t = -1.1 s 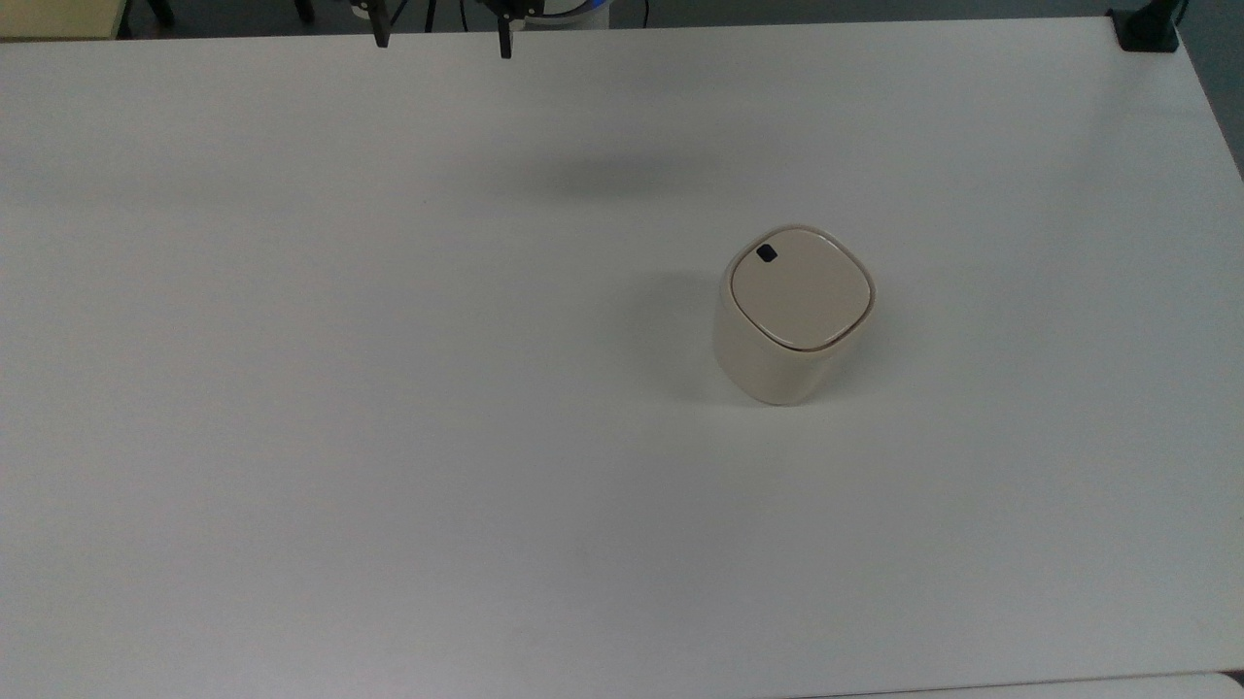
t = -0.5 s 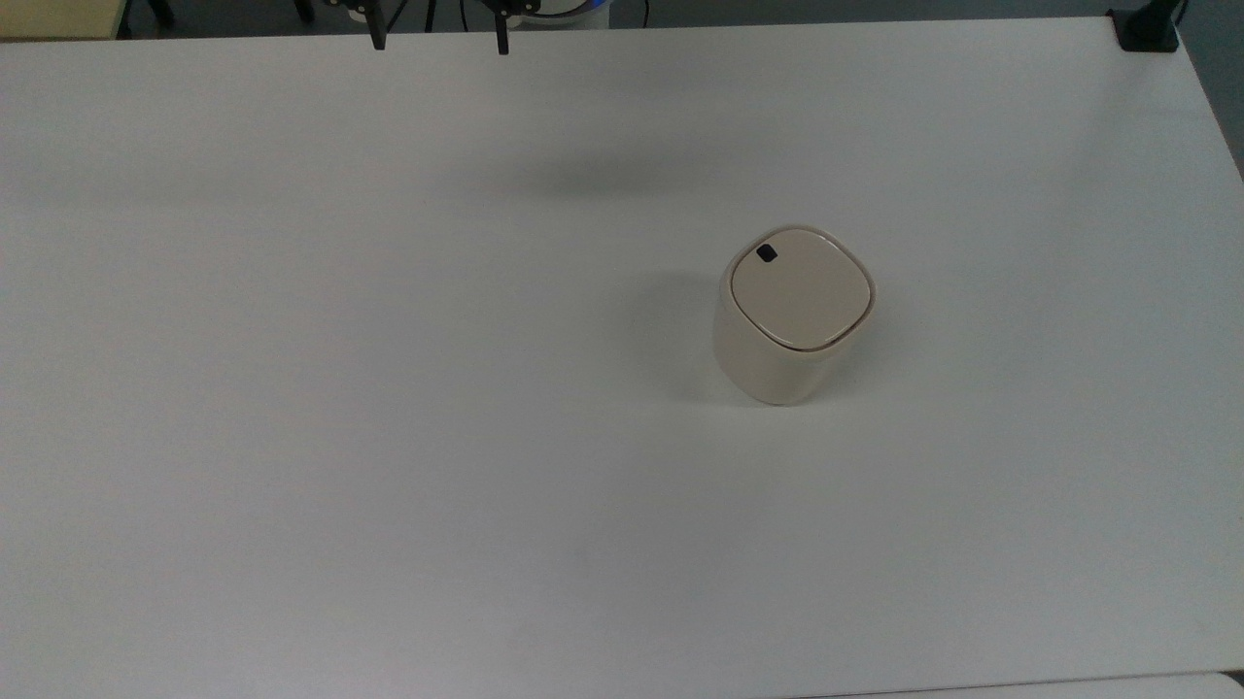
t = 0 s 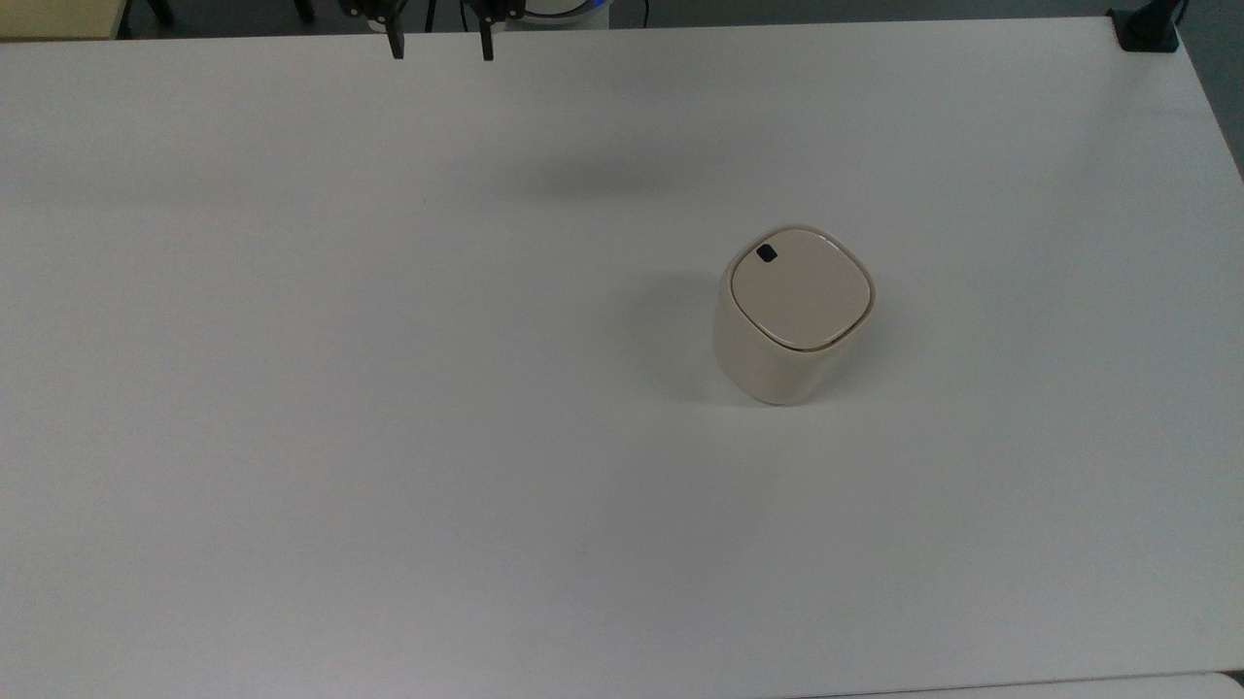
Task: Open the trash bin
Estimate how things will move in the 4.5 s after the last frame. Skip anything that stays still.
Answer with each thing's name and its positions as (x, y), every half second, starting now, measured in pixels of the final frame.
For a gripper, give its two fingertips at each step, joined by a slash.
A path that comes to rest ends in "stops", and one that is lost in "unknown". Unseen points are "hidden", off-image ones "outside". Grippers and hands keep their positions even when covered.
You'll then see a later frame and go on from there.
gripper: (410, 61)/(489, 62) (452, 62)/(453, 62) (557, 134)/(558, 134) (743, 206)/(744, 206) (789, 275)/(790, 275) (798, 273)/(799, 273) (701, 146)/(702, 146) (513, 73)/(516, 73) (448, 55)/(504, 57) (420, 41)/(528, 44)

